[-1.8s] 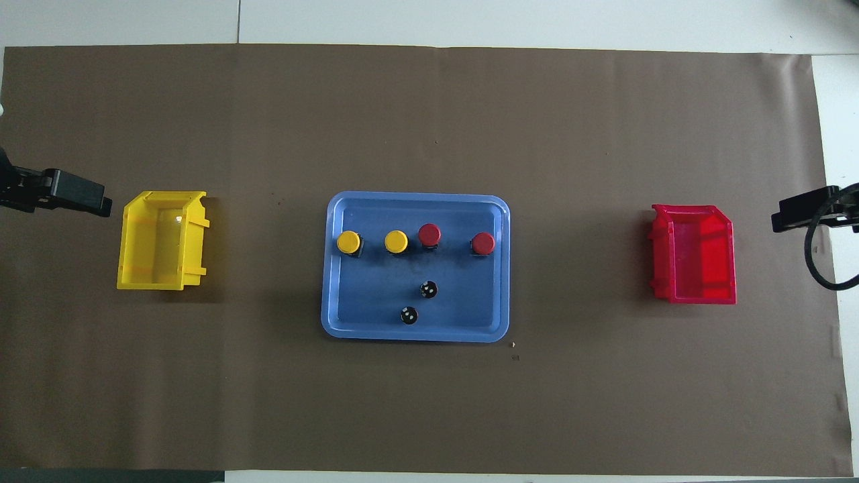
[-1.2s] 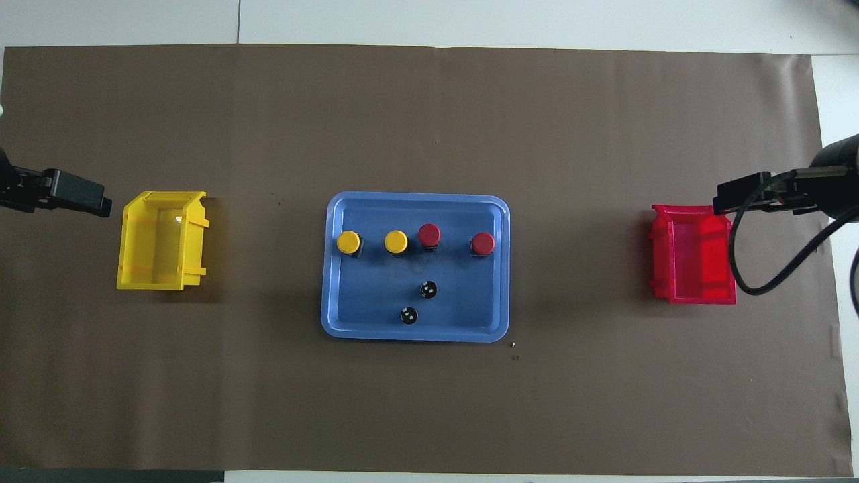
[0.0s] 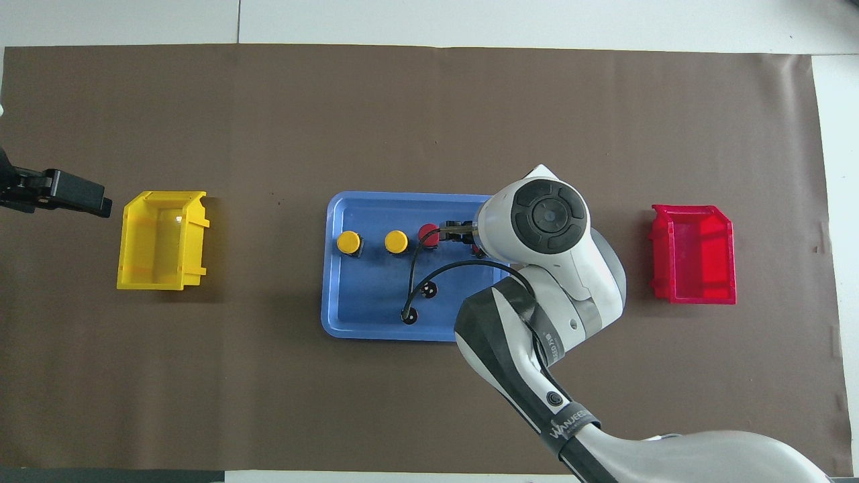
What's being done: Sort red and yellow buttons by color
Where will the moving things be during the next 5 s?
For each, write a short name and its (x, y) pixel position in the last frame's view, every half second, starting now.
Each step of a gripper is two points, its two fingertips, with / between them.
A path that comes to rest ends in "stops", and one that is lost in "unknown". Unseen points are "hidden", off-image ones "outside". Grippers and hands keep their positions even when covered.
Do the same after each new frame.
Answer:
red button: hidden hidden hidden hidden (675, 223) (711, 253) (698, 270) (696, 276) stops
yellow button: (349, 243) (349, 243) (349, 243) (349, 243) (349, 243) (349, 243) (349, 243) (280, 221) (160, 219) (147, 238) (154, 252)
robot's left gripper: (102, 207)/(30, 204) (102, 207)/(30, 204) (103, 207)/(32, 204) (161, 185)/(94, 184) (345, 215)/(297, 219) (364, 236)/(324, 238) (357, 235)/(336, 237) (299, 212)/(273, 213) (134, 206)/(107, 204) (144, 231)/(120, 228) (163, 248)/(140, 246)
robot's right gripper: (508, 235)/(458, 233) (504, 239)/(463, 238) (501, 243)/(468, 243) (513, 225)/(490, 226) (742, 217)/(715, 221) (734, 244)/(710, 250) (716, 261)/(693, 266) (710, 270)/(688, 275) (713, 270)/(685, 276) (734, 242)/(697, 250) (543, 196)/(497, 196)

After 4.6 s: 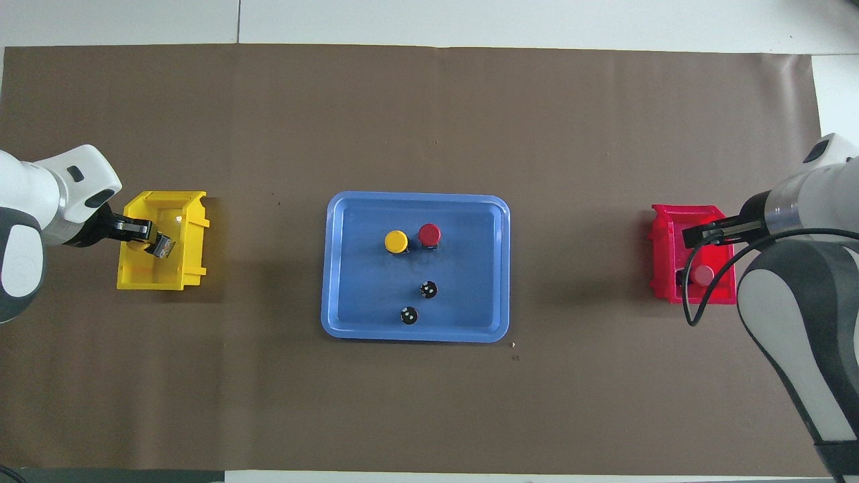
red button: (429, 236) (429, 236) hidden hidden hidden hidden hidden (663, 188) (698, 214) (696, 233) (691, 240)
yellow button: (150, 243) (155, 254) (154, 261) (157, 255) (157, 254) (157, 254) (157, 254) hidden (157, 254) stops
robot's left gripper: (150, 235)/(126, 233) (162, 249)/(140, 246) (157, 249)/(129, 246) (146, 230)/(93, 223) (87, 205)/(14, 190) (168, 195)/(104, 184) (248, 200)/(190, 194) (382, 219)/(329, 220) (408, 232)/(357, 234) (416, 239)/(375, 242) (404, 229)/(382, 231)
robot's right gripper: (728, 231)/(687, 238) (505, 197)/(461, 195) (443, 214)/(410, 215) (448, 223)/(415, 224) (448, 228)/(417, 229) (448, 232)/(419, 234) (468, 220)/(445, 221) (696, 179)/(669, 182) (727, 204)/(703, 208) (721, 228)/(699, 233) (706, 233)/(685, 238)

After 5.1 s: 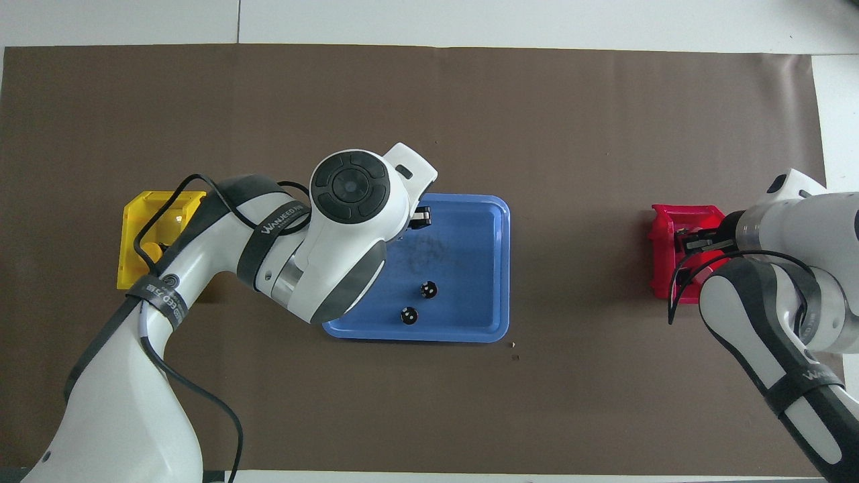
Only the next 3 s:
yellow button: hidden (176, 178) (127, 187) (143, 208) (160, 216) stops
robot's left gripper: (401, 225)/(379, 227) (252, 176)/(226, 176) (126, 179)/(99, 178) (145, 201)/(121, 200) (168, 211)/(146, 210) (172, 215)/(150, 213) (170, 210)/(142, 208)
robot's right gripper: (705, 234)/(684, 238) (710, 233)/(680, 241) (801, 201)/(739, 216) outside/(796, 214) outside/(792, 208) outside/(796, 199) outside/(796, 193)

